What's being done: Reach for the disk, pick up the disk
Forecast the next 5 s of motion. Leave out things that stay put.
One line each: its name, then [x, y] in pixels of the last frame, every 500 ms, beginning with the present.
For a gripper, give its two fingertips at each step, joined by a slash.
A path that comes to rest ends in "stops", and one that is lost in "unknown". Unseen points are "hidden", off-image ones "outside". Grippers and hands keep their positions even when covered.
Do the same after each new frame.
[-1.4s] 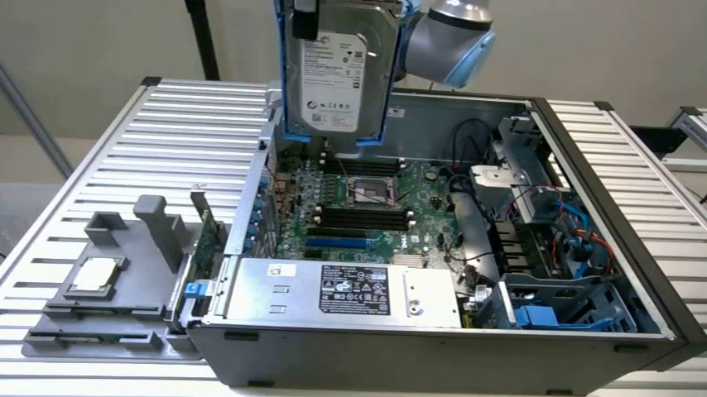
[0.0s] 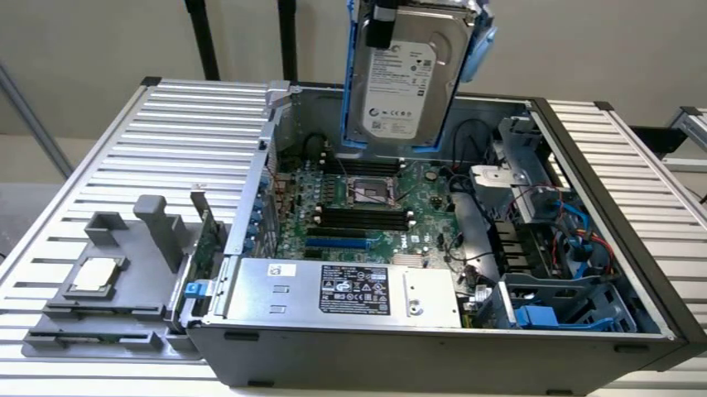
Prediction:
hard drive in blue caddy: [405, 75] [429, 78] [453, 81] [477, 85] [499, 90] [520, 98] [537, 106] [552, 114] [567, 123] [583, 133] [599, 142]
gripper: [375, 32]/[376, 43] [399, 35]/[402, 46] [423, 38]/[427, 49] [448, 42]/[453, 54] [471, 48]/[478, 60] [492, 54]/[499, 67] [507, 62]/[515, 76] [522, 71]/[532, 85] [538, 80]/[548, 96] [555, 89]/[567, 105] [575, 96]/[588, 113]

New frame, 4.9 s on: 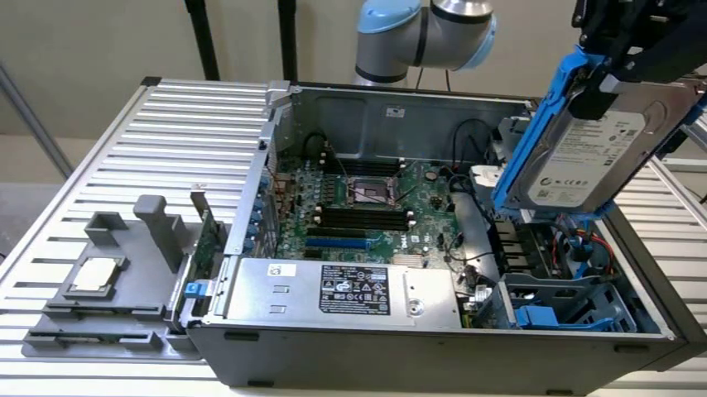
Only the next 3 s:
hard drive in blue caddy: [595, 140] [611, 147] [625, 159] [636, 170] [645, 179] [651, 189] [654, 200]
gripper: [571, 95]/[584, 112] [589, 102]/[604, 120] [604, 111]/[619, 130] [616, 123]/[633, 143] [625, 131]/[642, 153] [633, 141]/[651, 166] [634, 153]/[651, 178]

